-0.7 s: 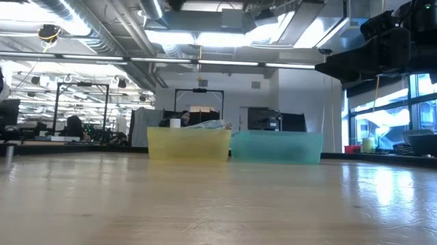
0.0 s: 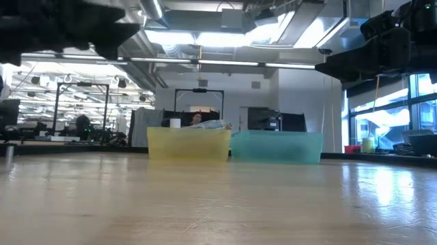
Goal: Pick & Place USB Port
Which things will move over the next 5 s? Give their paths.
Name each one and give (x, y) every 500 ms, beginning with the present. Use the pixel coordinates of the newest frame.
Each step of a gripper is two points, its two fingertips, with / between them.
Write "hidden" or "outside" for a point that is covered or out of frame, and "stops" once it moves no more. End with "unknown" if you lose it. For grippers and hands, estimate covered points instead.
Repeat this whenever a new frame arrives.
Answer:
robot's left gripper: (141, 26)/(127, 13) (122, 45)/(109, 36) (115, 57)/(100, 44) (117, 59)/(103, 49) stops
robot's right gripper: (326, 60)/(314, 67) (326, 60)/(314, 67) (326, 60)/(314, 67) (326, 60)/(314, 67) (326, 60)/(314, 67) (330, 50)/(318, 59) (355, 11)/(335, 24) (386, 14)/(350, 37) (390, 25)/(352, 46) (378, 43)/(346, 56) (374, 47)/(345, 59)

